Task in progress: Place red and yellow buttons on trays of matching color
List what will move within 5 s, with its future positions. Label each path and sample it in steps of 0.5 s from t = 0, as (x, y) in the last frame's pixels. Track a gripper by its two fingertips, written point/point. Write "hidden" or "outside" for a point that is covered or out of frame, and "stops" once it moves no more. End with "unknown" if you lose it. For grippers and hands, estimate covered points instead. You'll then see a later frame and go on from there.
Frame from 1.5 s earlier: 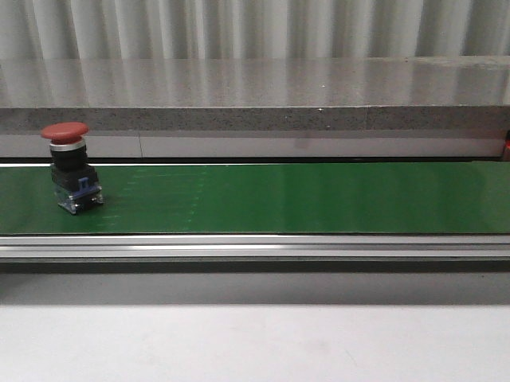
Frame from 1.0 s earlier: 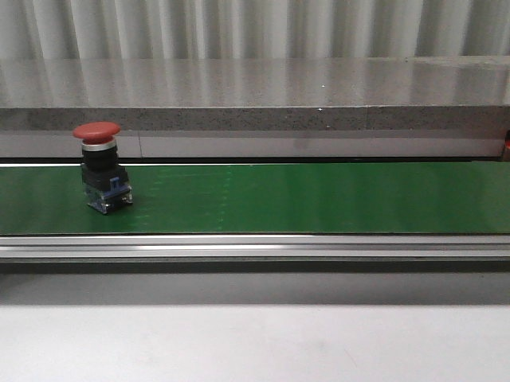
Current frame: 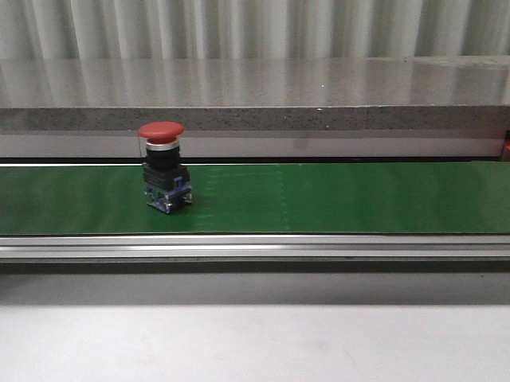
red push button: (165, 167) (197, 167) (229, 167) (261, 167) (292, 166) (324, 166) (357, 166) (390, 165) (454, 118) hidden hidden
yellow push button: hidden hidden (1, 167) (14, 167) (39, 166) (70, 166) (101, 166) (132, 165) (163, 165) (196, 165) (229, 164)
black robot gripper: outside outside outside outside outside outside (403, 154)/(473, 146) (394, 161)/(443, 153) (437, 119)/(472, 114) outside outside

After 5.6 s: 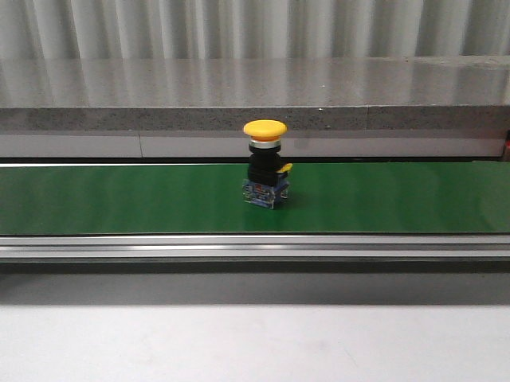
yellow push button: (266, 164) (300, 163) (328, 163) (358, 163) (391, 162) (426, 162) (461, 163) (479, 143) hidden hidden hidden
black robot gripper: outside outside outside outside outside (448, 91)/(508, 92) (430, 149)/(485, 144) (451, 127)/(506, 125) outside outside outside

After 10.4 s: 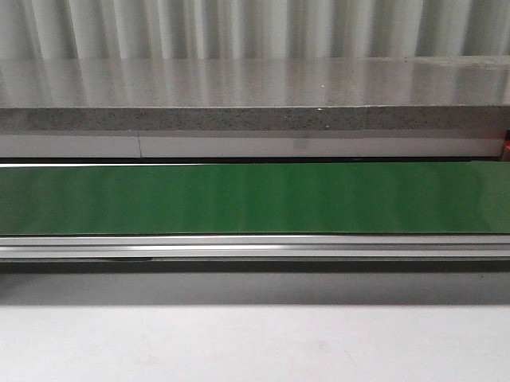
red push button: hidden hidden hidden hidden hidden hidden hidden hidden (4, 170) (23, 167) (55, 167)

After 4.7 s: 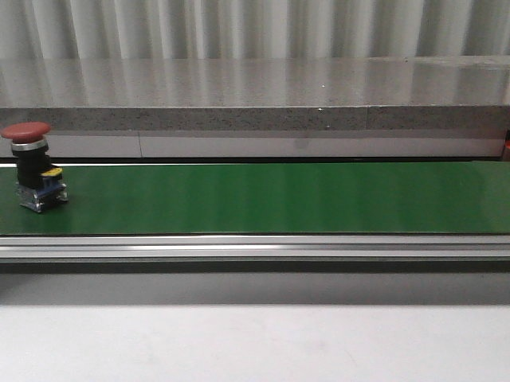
red push button: (35, 167) (68, 167) (101, 166) (134, 166) (166, 166) (199, 166) (230, 166) (263, 166) (295, 165) (327, 165) (359, 165)
yellow push button: hidden hidden hidden hidden hidden hidden (1, 167) (13, 167) (42, 167) (72, 166) (103, 166)

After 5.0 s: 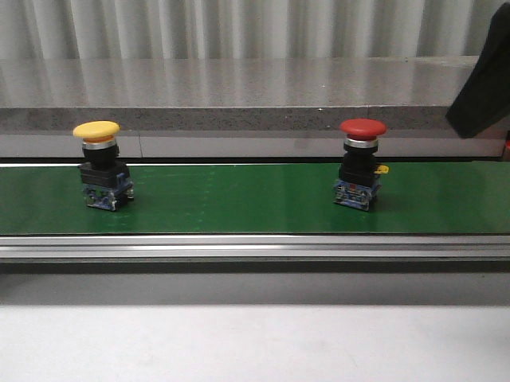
red push button: (359, 165) (391, 165) (442, 126) (496, 68) hidden hidden hidden hidden hidden hidden hidden
yellow push button: (104, 166) (134, 166) (165, 165) (195, 165) (227, 165) (258, 165) (288, 164) (320, 164) (353, 164) (387, 163) (411, 163)
black robot gripper: (457, 131)/(508, 126) (378, 150)/(436, 142) (422, 117)/(455, 113) (478, 63)/(508, 60) outside outside outside outside (472, 106)/(508, 103) (420, 134)/(467, 127) (391, 158)/(432, 150)

